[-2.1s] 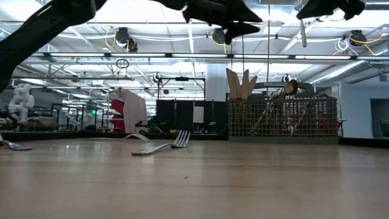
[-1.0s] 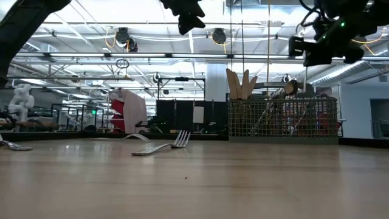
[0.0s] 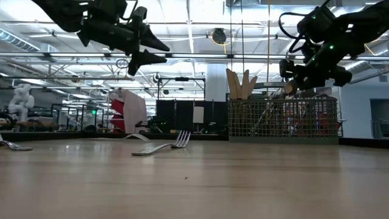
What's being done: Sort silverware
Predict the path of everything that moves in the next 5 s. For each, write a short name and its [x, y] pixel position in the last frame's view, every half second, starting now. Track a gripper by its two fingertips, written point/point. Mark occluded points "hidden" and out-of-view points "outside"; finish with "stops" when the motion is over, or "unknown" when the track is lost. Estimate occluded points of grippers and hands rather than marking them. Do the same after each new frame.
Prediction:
silver fork: hidden hidden hidden hidden hidden hidden hidden hidden hidden [332, 22] [316, 32]
robot's left gripper: [167, 61]/[170, 50] [171, 53]/[173, 43] [180, 50]/[181, 40] [185, 49]/[186, 39] [185, 49]/[186, 39] [186, 49]/[187, 38] [187, 48]/[188, 37] [188, 46]/[189, 35] [188, 44]/[189, 32] [189, 34]/[190, 22] [189, 31]/[191, 20]
robot's right gripper: [293, 87]/[299, 88] [283, 61]/[291, 64] [271, 26]/[273, 38] [384, 55]/[377, 71] outside outside outside outside outside [307, 15]/[307, 15] [314, 26]/[314, 26]

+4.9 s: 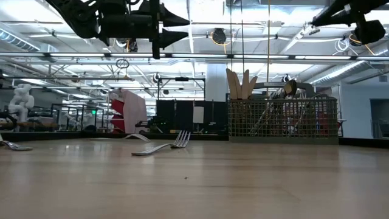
silver fork: [312, 29] [331, 45] [340, 7] [334, 12] [327, 16] [310, 60] [302, 77] [300, 89] [299, 101] [297, 110] [296, 113]
robot's left gripper: [189, 34]/[190, 23] [190, 27]/[191, 16] [189, 28]/[191, 17] [190, 28]/[192, 17] [187, 26]/[190, 15] [189, 22]/[191, 11] [191, 26]/[194, 15] [192, 26]/[194, 14] [192, 26]/[194, 15] [192, 26]/[194, 15] [194, 35]/[195, 23]
robot's right gripper: [312, 24]/[312, 24] [325, 45]/[325, 45] [336, 3]/[336, 3] outside [330, 19]/[330, 19] [313, 56]/[313, 56] [304, 71]/[304, 71] [299, 79]/[298, 79] [300, 80]/[296, 78] [303, 73]/[296, 70] [306, 54]/[302, 48]

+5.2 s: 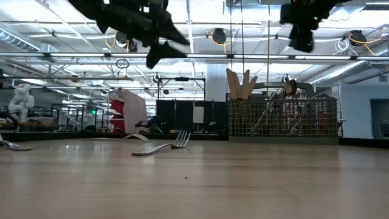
silver fork: [163, 145] [163, 145] [163, 145] [163, 145] [161, 144] [186, 103] [224, 44] [257, 10] [340, 111] [94, 205] [238, 198]
robot's left gripper: [188, 55]/[191, 43] [167, 105]/[178, 93] [153, 131]/[168, 123] [159, 145]/[175, 140] [159, 149]/[164, 150] [183, 111]/[184, 111] [228, 40]/[228, 40] [255, 15]/[255, 14] outside [172, 31]/[172, 31] outside
robot's right gripper: [291, 45]/[291, 38] [250, 7]/[254, 12] [248, 5]/[250, 11] [249, 10]/[251, 15] [252, 19]/[254, 25] [251, 17]/[254, 25] outside/[265, 4] outside outside outside/[299, 5] outside

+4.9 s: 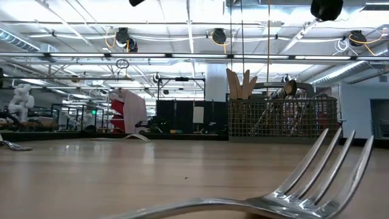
silver table knife: hidden hidden hidden hidden hidden hidden hidden [55, 50] hidden [219, 2] [224, 3]
robot's left gripper: outside outside outside outside outside outside outside [142, 9]/[143, 7] outside outside outside
robot's right gripper: outside outside/[285, 2] outside/[279, 7] outside outside outside outside outside outside outside outside

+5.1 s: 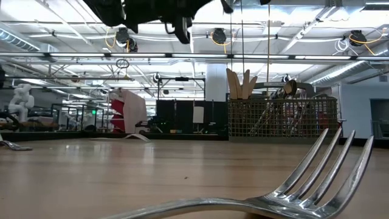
silver table knife: [225, 3] [227, 1] [227, 2] [230, 4] [253, 9] [272, 33] [290, 56] [300, 73] [298, 84] [297, 94] [295, 101]
robot's left gripper: outside outside outside outside [206, 5]/outside [207, 7]/outside [207, 7]/outside [208, 8]/outside [206, 12]/outside [206, 12]/outside [197, 6]/outside
robot's right gripper: outside outside outside outside outside [299, 15]/[299, 15] [296, 48]/[296, 48] [296, 64]/[296, 64] [295, 77]/[295, 77] [294, 83]/[300, 82] [288, 85]/[296, 84]

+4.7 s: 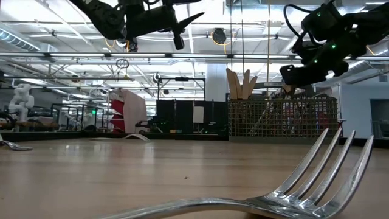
silver table knife: [296, 98] [294, 104] [292, 107] stops
silver fork: [122, 138] [122, 138] [122, 138] [122, 138] [122, 138] [122, 138] [127, 133] [142, 120] [157, 108] [208, 46] [230, 17]
robot's left gripper: [204, 13]/[202, 0] [195, 4]/outside [186, 39]/[187, 29] [143, 93]/[140, 92] [133, 123]/[128, 122] [125, 139]/[120, 140] [127, 142]/[123, 143] [130, 140]/[130, 140] [158, 110]/[158, 110] [212, 44]/[212, 44] [232, 15]/[232, 14]
robot's right gripper: [291, 85]/[298, 84] [291, 85]/[298, 83] [291, 64]/[298, 63] [268, 24]/[271, 28] outside/[265, 3] outside/[266, 1] outside outside outside outside outside

